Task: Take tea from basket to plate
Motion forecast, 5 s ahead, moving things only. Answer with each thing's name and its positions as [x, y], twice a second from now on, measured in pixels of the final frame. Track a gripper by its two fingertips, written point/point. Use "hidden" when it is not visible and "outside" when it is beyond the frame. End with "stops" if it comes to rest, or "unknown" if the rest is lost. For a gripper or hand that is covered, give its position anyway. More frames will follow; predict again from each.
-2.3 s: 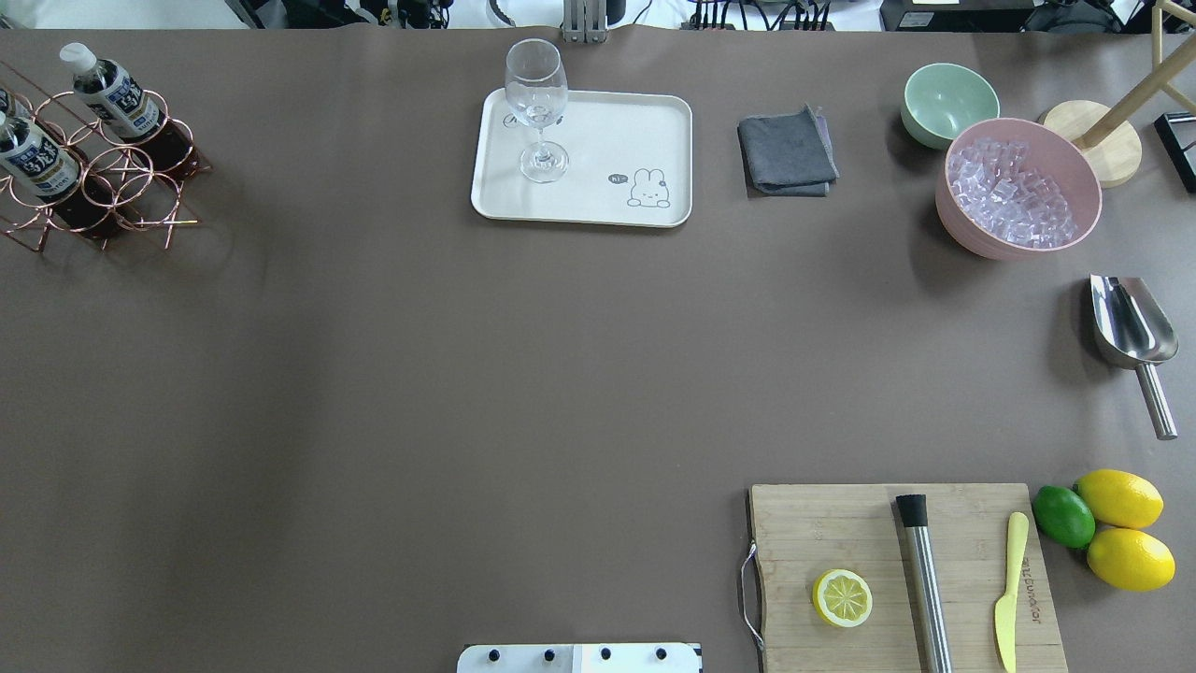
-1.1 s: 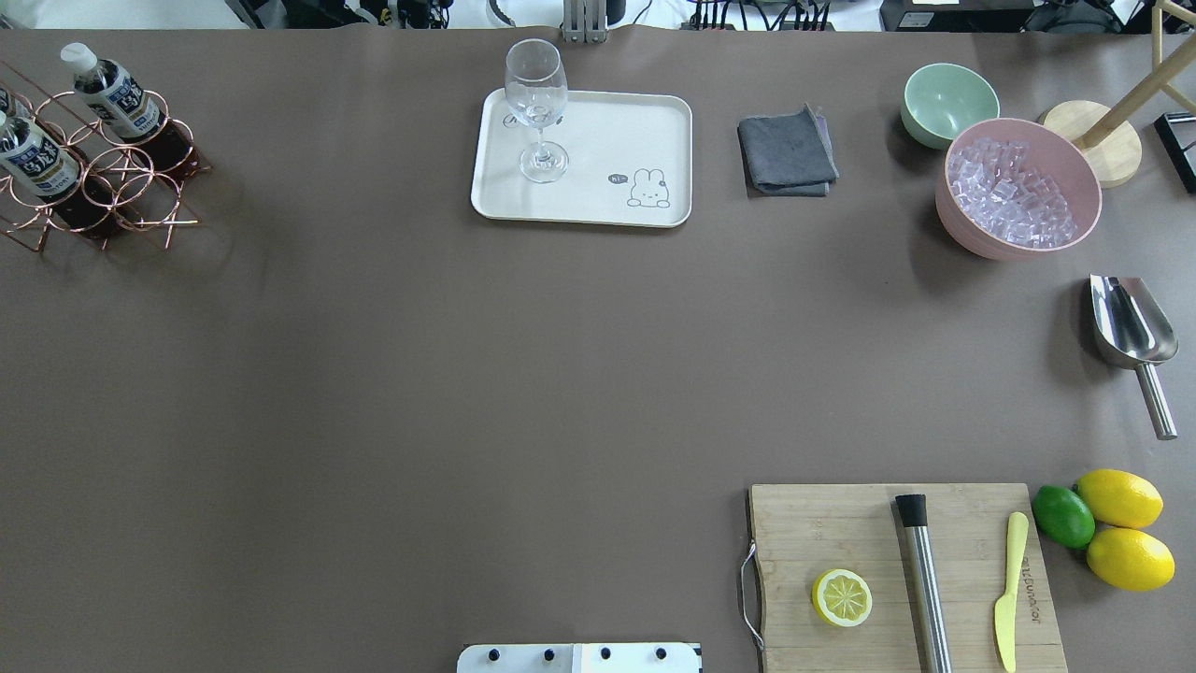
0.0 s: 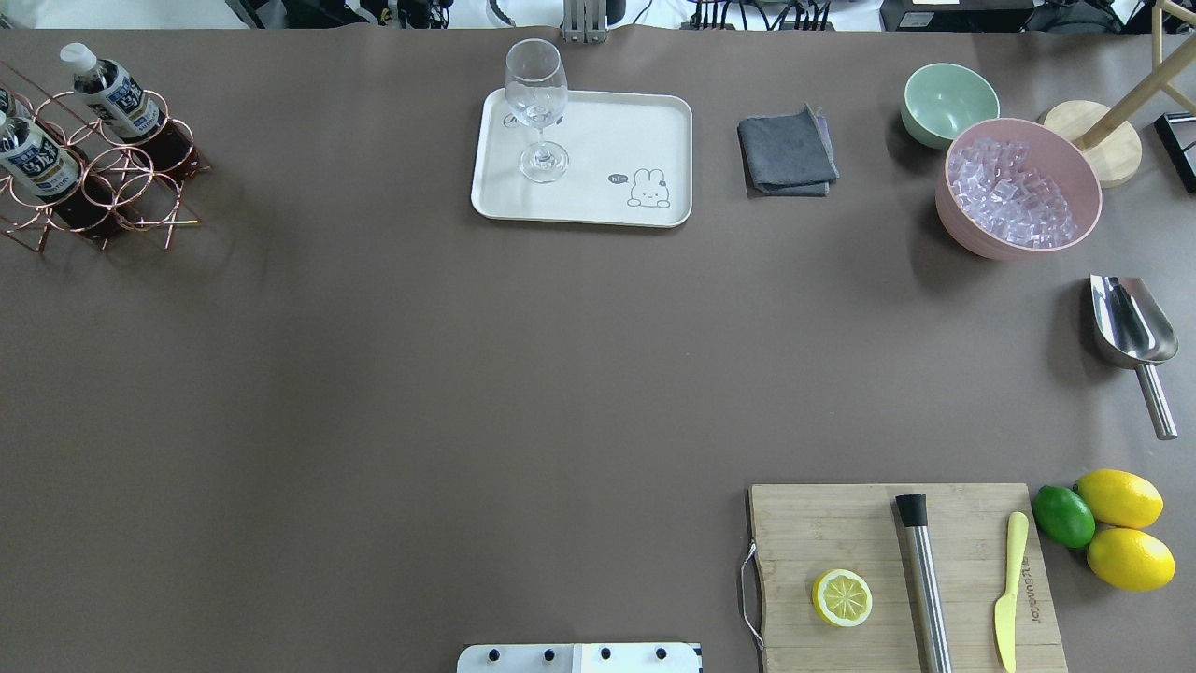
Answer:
copper wire basket: [86, 168] [86, 168] [86, 169] [83, 171] [106, 146] [157, 173] [370, 260] [472, 314] [568, 381] [594, 398] [596, 402]
tea bottle with white cap: [133, 112] [133, 112] [132, 113] [133, 116] [168, 87] [241, 117] [450, 207] [550, 262] [647, 328] [669, 344] [671, 347]
tea bottle with white cap: [50, 172] [50, 172] [50, 172] [44, 174] [68, 148] [136, 177] [358, 272] [465, 332] [568, 405] [592, 424] [594, 428]
tea bottle with white cap: [15, 123] [15, 123] [15, 124] [12, 123] [23, 80] [73, 99] [291, 198] [399, 260] [492, 330] [512, 351] [514, 355]
robot's left gripper: outside outside outside outside outside [122, 22]/[118, 46] [322, 121]/[319, 144] [474, 214]/[474, 237] [559, 280]/[560, 303] [577, 308]/[579, 331] [578, 314]/[580, 337]
robot's right gripper: outside outside outside outside [1161, 227]/outside [1040, 243]/[1097, 216] [972, 249]/[1023, 219] [909, 229]/[958, 183] [793, 264]/[847, 213] [715, 282]/[774, 230] [679, 324]/[739, 271]

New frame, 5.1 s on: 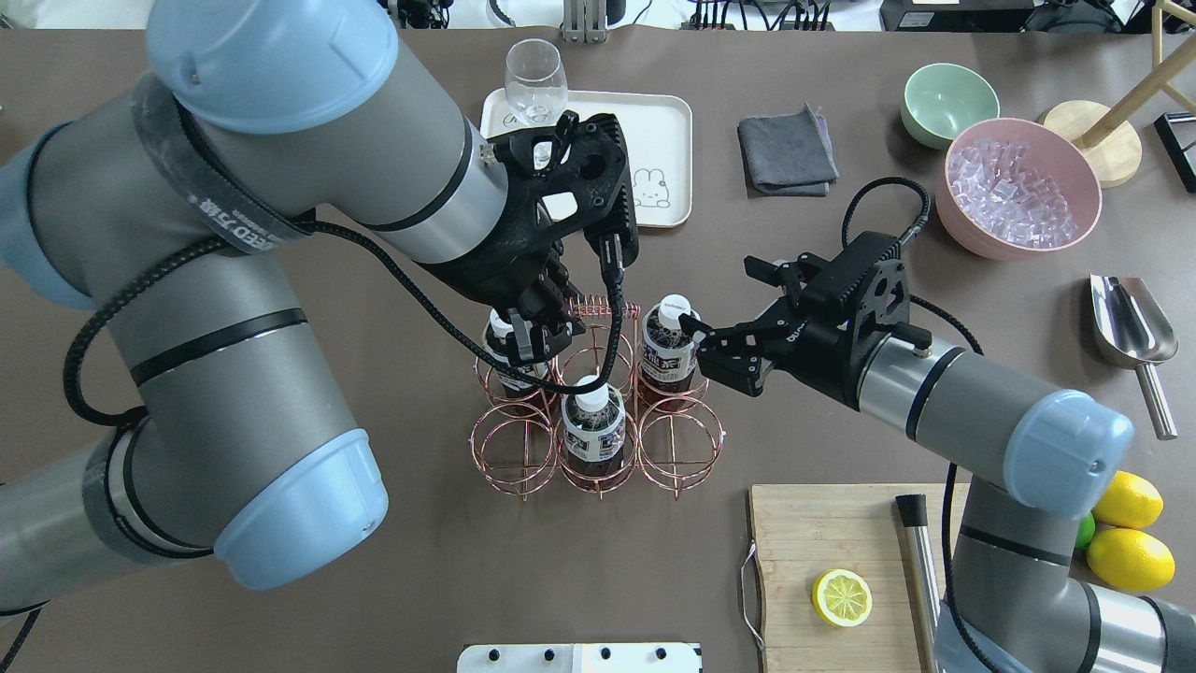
copper wire basket: [596, 402] [596, 402] [596, 402] [597, 401] [600, 398] [601, 396] [603, 386] [600, 394] [600, 384] [599, 359] [560, 312]
tea bottle with white cap: [671, 348] [671, 348] [671, 348] [672, 345] [675, 337] [676, 323] [684, 270] [689, 235] [762, 148] [760, 120] [669, 82]
tea bottle with white cap: [594, 428] [594, 428] [594, 428] [595, 428] [598, 426] [601, 423] [611, 411] [598, 422] [597, 414] [595, 388] [553, 337]
tea bottle with white cap: [514, 355] [514, 355] [514, 355] [514, 356] [514, 357] [514, 358] [514, 360] [514, 355] [513, 344] [518, 324] [472, 278]
robot's left gripper: [578, 314]/[580, 337] [577, 314]/[579, 337] [577, 315]/[579, 338] [577, 314]/[579, 337] [577, 315]/[579, 338] [578, 316]/[580, 339] [578, 316]/[580, 339] [577, 314]/[579, 337] [570, 303]/[572, 326] [554, 271]/[557, 294] [496, 201]/[500, 224]
robot's right gripper: [672, 332]/[732, 279] [658, 352]/[718, 298] [644, 340]/[706, 287] [648, 325]/[691, 289] [658, 305]/[681, 284] [660, 282]/[684, 260] [674, 222]/[700, 199] [692, 147]/[721, 123] [772, 78]/[798, 57] [726, 35]/[749, 19] [658, 22]/[681, 9]

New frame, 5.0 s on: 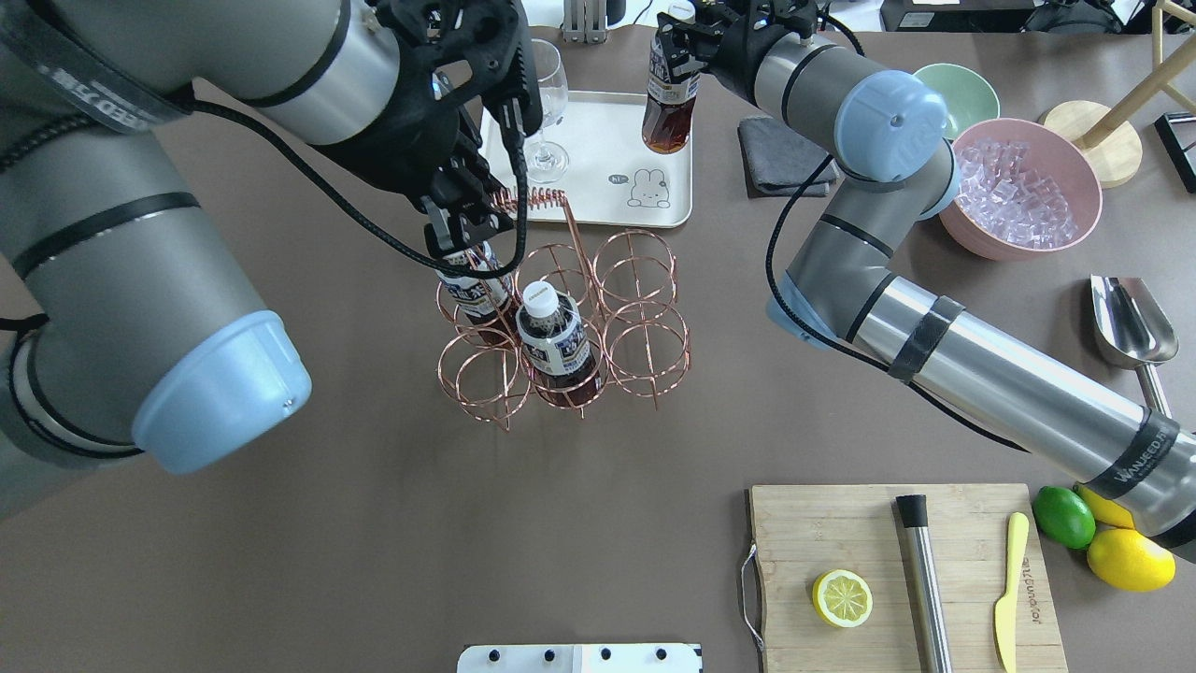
copper wire basket: [564, 320] [463, 247] [327, 202] [231, 184] [136, 166] [102, 169] [88, 169] stops
tea bottle with white cap: [671, 80] [654, 105] [644, 122] stops
tea bottle with white cap: [557, 344] [456, 270] [311, 217] [200, 194] [90, 171] [56, 173] [45, 172] stops
tea bottle with white cap: [476, 284] [370, 215] [232, 164] [142, 140] [52, 115] [20, 117] stops
robot's left gripper: [505, 210]/[508, 233] [368, 112]/[374, 133] [184, 48]/[186, 70] [26, 4]/[21, 26] outside outside outside outside outside stops
robot's right gripper: [660, 20]/[684, 7] [641, 52]/[665, 40] [633, 71]/[657, 59] [621, 82]/[671, 56] [615, 85]/[678, 52] [617, 74]/[689, 41] [713, 113]/[793, 96] [951, 162]/[1036, 155] outside outside outside

